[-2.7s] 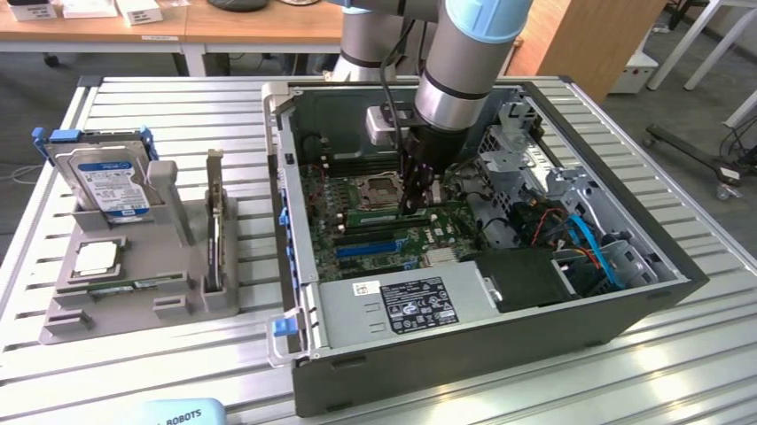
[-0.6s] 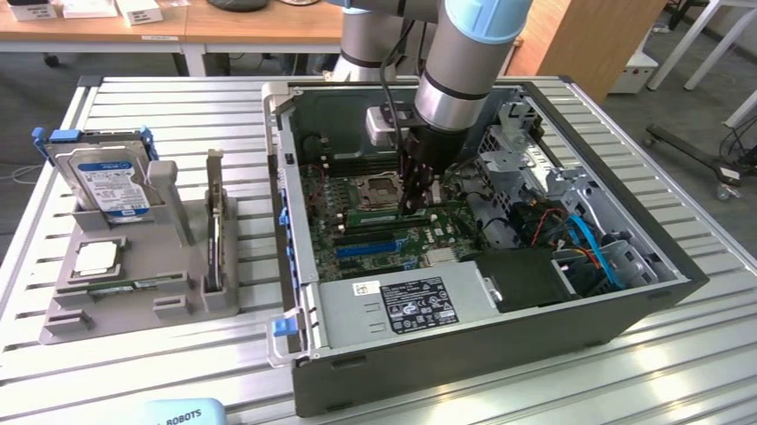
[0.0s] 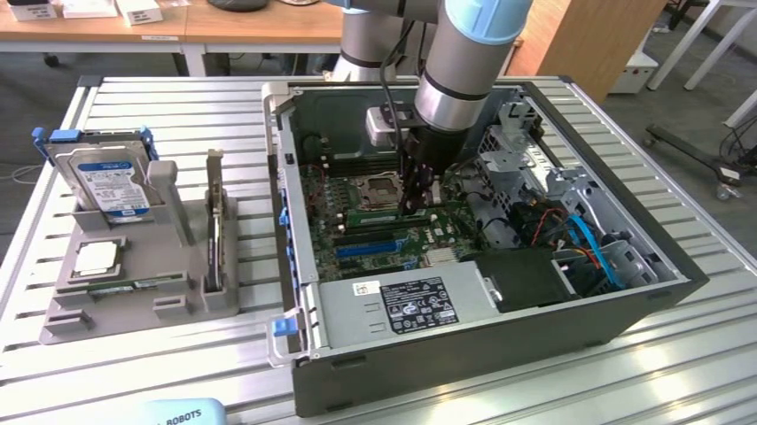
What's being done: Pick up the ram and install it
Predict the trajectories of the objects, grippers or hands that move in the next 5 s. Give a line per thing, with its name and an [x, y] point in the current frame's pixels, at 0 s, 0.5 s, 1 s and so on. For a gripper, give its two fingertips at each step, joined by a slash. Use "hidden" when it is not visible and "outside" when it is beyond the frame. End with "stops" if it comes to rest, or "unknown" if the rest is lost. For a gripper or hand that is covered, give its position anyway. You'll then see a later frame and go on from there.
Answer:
gripper: [406, 212]/[406, 213] [406, 213]/[406, 213] [406, 213]/[406, 213] [406, 213]/[406, 214] [405, 214]/[406, 215] [405, 215]/[405, 216] [405, 215]/[405, 216] [404, 212]/[407, 219] [404, 210]/[407, 217] [406, 203]/[409, 211] [408, 197]/[411, 204]

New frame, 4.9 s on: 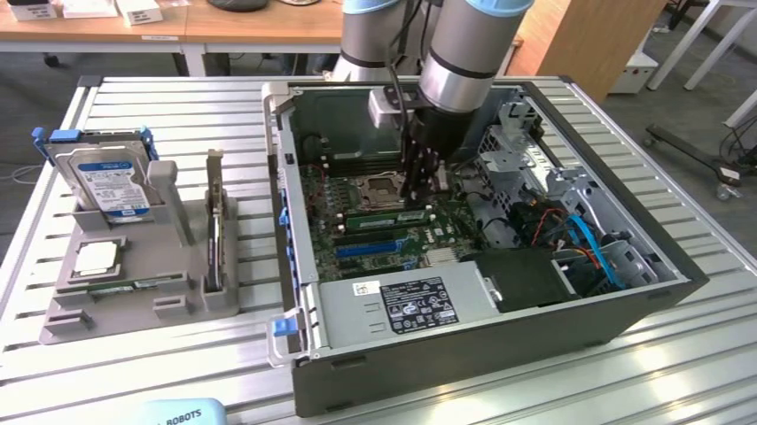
gripper: [407, 198]/[411, 206] [409, 192]/[412, 200] [410, 187]/[414, 195] [411, 183]/[415, 191] stops

